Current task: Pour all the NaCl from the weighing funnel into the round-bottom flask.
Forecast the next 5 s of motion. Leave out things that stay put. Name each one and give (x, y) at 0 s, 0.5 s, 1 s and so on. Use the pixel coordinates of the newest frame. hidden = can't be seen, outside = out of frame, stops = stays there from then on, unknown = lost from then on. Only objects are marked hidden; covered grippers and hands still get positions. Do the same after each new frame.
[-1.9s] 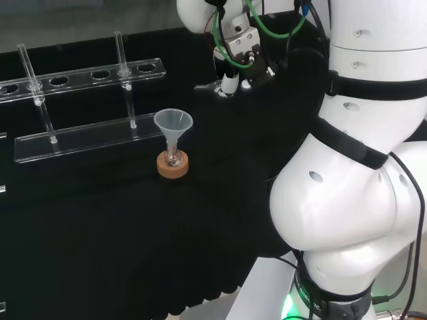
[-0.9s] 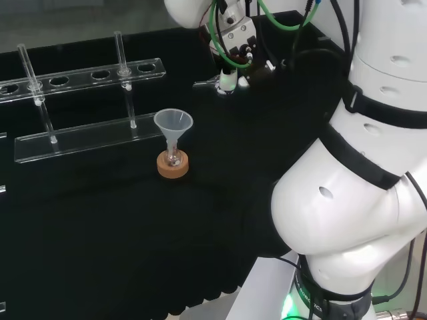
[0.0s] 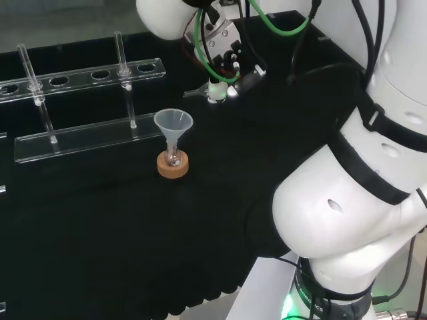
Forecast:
clear glass weighing funnel: (204, 91) (203, 99) (199, 105) (198, 107) (196, 107) (188, 102) (188, 92) (201, 102) (197, 103) (193, 105) hidden
robot's hand: (222, 98) (223, 105) (220, 110) (219, 111) (218, 109) (207, 103) (208, 91) (226, 100) (212, 100) stops

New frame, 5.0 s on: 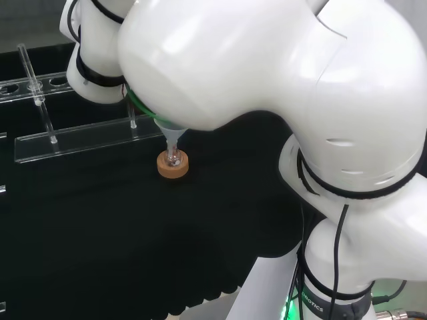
robot's hand: (212, 97) (211, 94) (209, 91) (206, 89) (205, 87) (200, 85) (197, 84) (199, 82) (200, 82) (200, 81) (204, 81)

